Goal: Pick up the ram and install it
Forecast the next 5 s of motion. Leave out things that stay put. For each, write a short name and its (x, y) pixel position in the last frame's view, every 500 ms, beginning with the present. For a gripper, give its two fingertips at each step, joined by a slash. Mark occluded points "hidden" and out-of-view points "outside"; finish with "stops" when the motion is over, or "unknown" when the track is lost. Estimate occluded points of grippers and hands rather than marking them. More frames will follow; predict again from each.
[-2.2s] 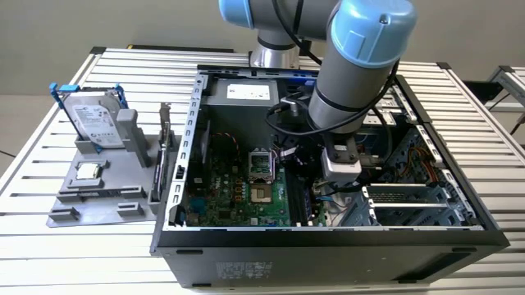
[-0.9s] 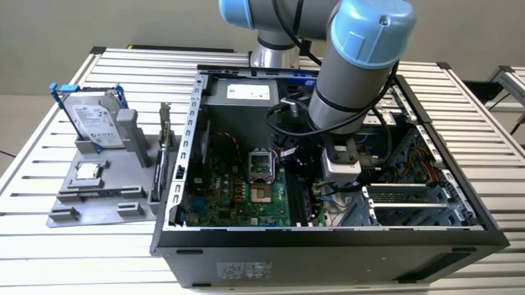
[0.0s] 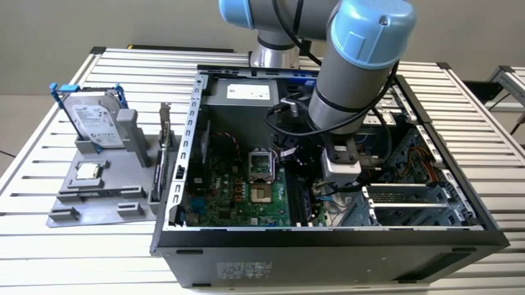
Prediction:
gripper: (306, 186)/(306, 186) (306, 186)/(306, 186) (306, 186)/(306, 186) (288, 182)/(327, 183) (285, 181)/(330, 183) (286, 179)/(331, 181) (287, 173)/(334, 175) (288, 169)/(336, 170) (288, 168)/(336, 170) (289, 168)/(336, 170) (311, 173)/(311, 173)

